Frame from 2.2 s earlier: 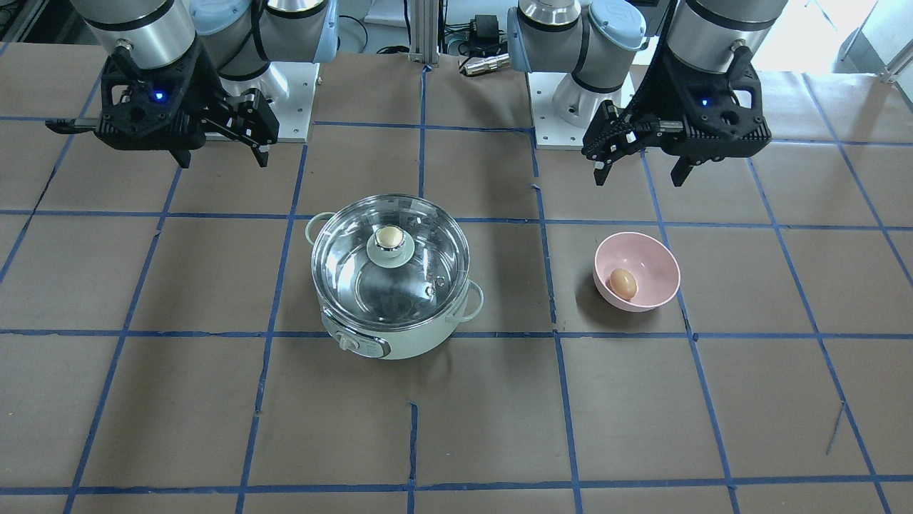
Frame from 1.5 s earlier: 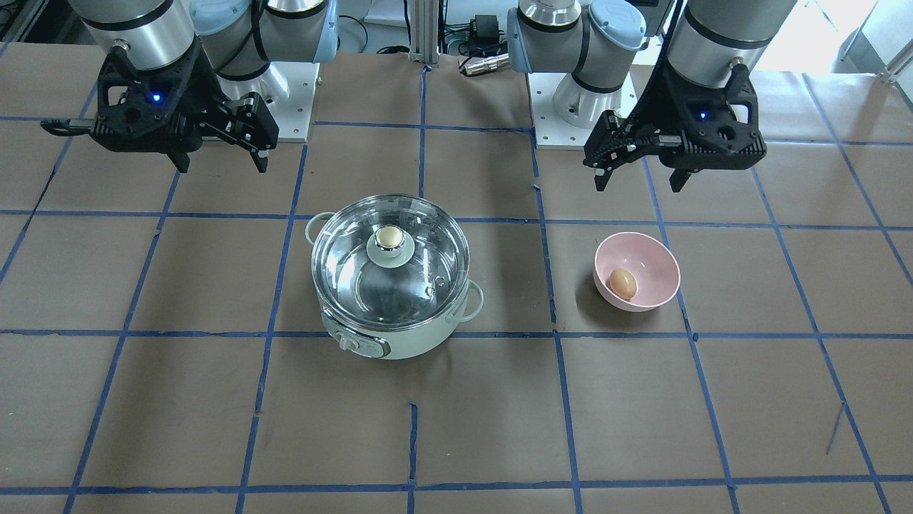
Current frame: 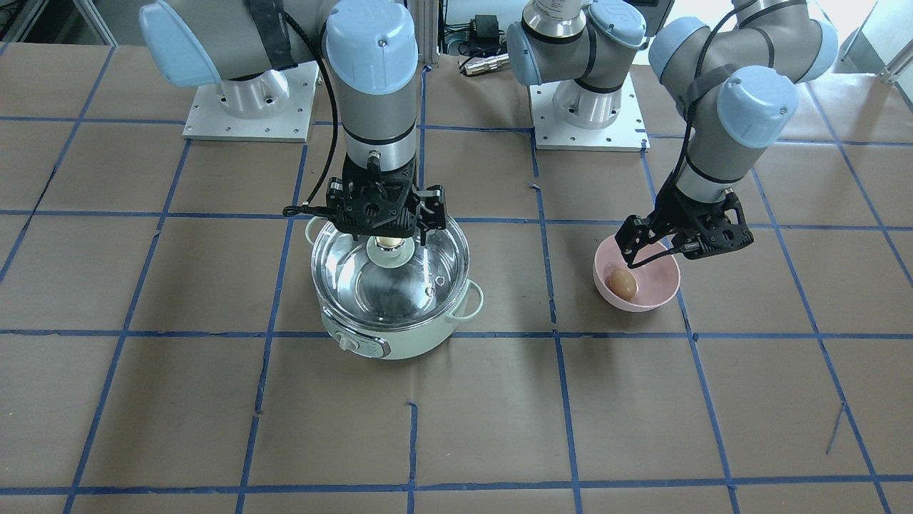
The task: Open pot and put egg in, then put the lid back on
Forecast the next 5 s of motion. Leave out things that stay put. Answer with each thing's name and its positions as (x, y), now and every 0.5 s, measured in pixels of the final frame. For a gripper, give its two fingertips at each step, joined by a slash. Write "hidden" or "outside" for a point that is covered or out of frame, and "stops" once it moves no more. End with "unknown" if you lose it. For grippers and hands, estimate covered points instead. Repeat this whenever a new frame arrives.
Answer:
glass pot lid: (389, 260) (389, 260) (389, 260) (389, 260) (379, 259) (365, 258) (284, 243) (222, 235) (185, 231) stops
robot's left gripper: (672, 249)/(625, 259) (673, 258)/(628, 267) (671, 263)/(628, 271) (666, 269)/(624, 275) (654, 277)/(612, 282) (651, 278)/(610, 282) (649, 278)/(608, 282) (646, 276)/(606, 280) (643, 276)/(604, 281) stops
robot's right gripper: (418, 243)/(357, 238) (417, 249)/(358, 243) (414, 249)/(362, 244) (404, 250)/(372, 246) (400, 248)/(367, 244) (351, 238)/(315, 233) (268, 220)/(229, 214) (219, 215)/(179, 209) (193, 210)/(151, 204) stops

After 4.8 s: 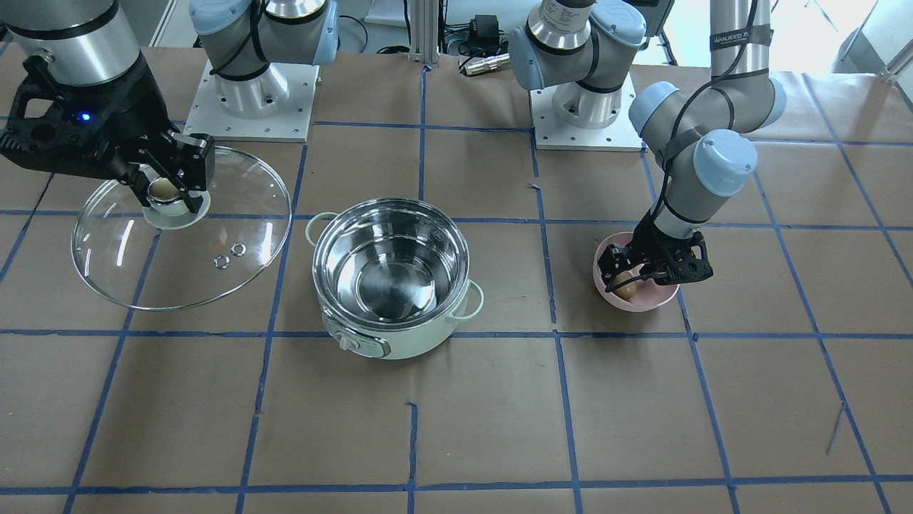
glass pot lid: (183, 227) (183, 225) (184, 222) (184, 220) (185, 218) (185, 215) (185, 214) (184, 213) (185, 211) stops
brown egg: (625, 284) (625, 285) (626, 285) (627, 284) (630, 282) (626, 279) (523, 270) (432, 264) (422, 277) (412, 290) (411, 300)
robot's left gripper: (640, 278)/(605, 282) (638, 281)/(607, 285) (633, 283)/(612, 286) (635, 284)/(614, 287) (643, 287)/(621, 290) (636, 274)/(610, 277) (542, 260)/(513, 262) (441, 266)/(410, 262) (437, 283)/(407, 278) (420, 291)/(392, 286) (429, 297)/(389, 290)
robot's right gripper: (191, 206)/(149, 201) (192, 204)/(150, 198) (193, 202)/(151, 197) (193, 201)/(152, 195) (194, 195)/(153, 190) (195, 195)/(154, 189) stops

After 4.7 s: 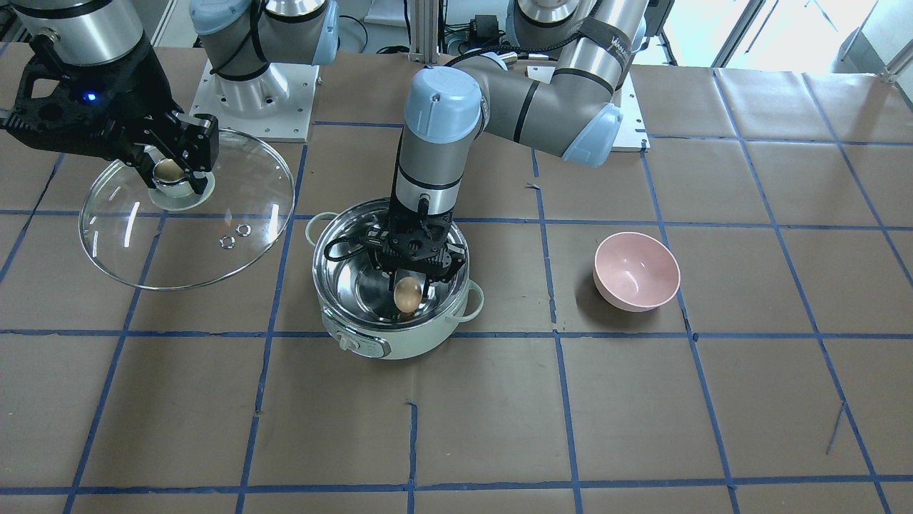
glass pot lid: (187, 208) (194, 208) (205, 210) (280, 228) (355, 246) (387, 255) (391, 260) stops
brown egg: (408, 294) (412, 303) (417, 311) stops
robot's left gripper: (420, 294)/(391, 289) (441, 294)/(385, 285) (532, 250)/(466, 246) (629, 145)/(555, 146) (675, 127)/(604, 131) (668, 137)/(600, 139) (676, 152)/(606, 150) stops
robot's right gripper: (196, 189)/(155, 183) (199, 189)/(158, 184) (212, 188)/(171, 183) (279, 207)/(241, 204) (385, 232)/(350, 229) (403, 241)/(370, 239) (405, 247)/(372, 244) (407, 253)/(374, 251) (406, 253)/(374, 251) (407, 252)/(371, 250) (409, 252)/(366, 249)

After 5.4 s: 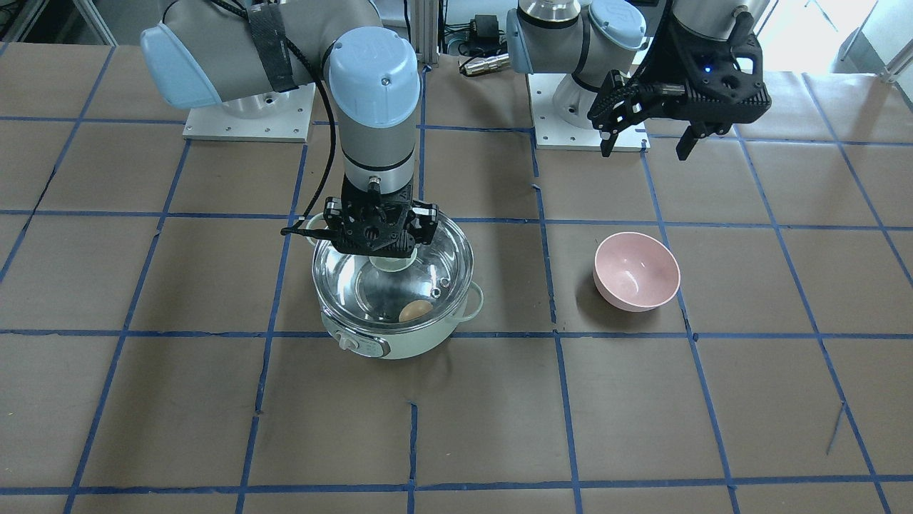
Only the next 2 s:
robot's right gripper: (403, 254)/(359, 250) (404, 260)/(359, 256) (375, 268)/(321, 264) (292, 235)/(226, 224) (254, 229)/(174, 218)

